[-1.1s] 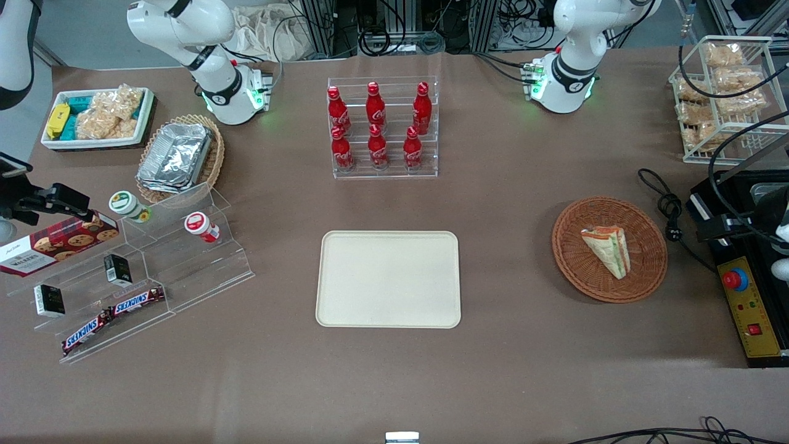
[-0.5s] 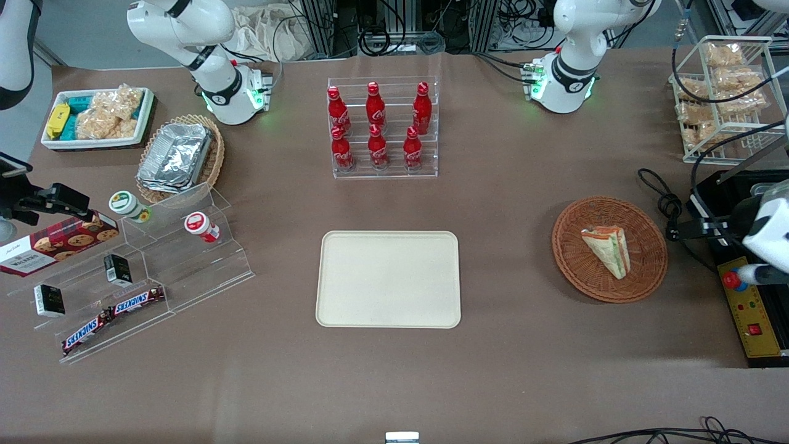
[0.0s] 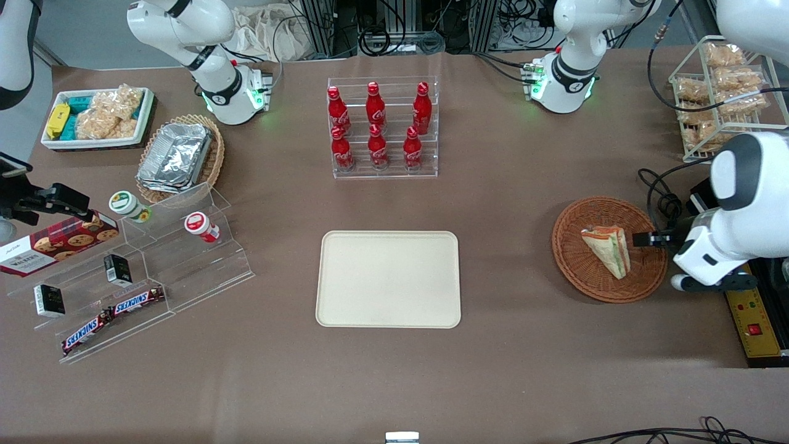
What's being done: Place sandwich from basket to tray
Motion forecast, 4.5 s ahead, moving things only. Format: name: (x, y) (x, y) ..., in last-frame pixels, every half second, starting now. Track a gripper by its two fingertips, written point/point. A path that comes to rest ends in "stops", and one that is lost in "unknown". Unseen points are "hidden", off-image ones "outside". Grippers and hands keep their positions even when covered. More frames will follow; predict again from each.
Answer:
wrapped triangular sandwich: (609, 249) (609, 249) (609, 249) (628, 247) (617, 245) (523, 273) hidden hidden hidden (436, 282)
gripper: (637, 245)/(678, 242) (607, 260)/(637, 248) (596, 259)/(620, 248) (621, 248)/(632, 243) (629, 242)/(638, 239) (487, 273)/(495, 274) (435, 278)/(443, 279) (429, 281)/(446, 282) (449, 280)/(487, 278) (581, 258)/(630, 253)

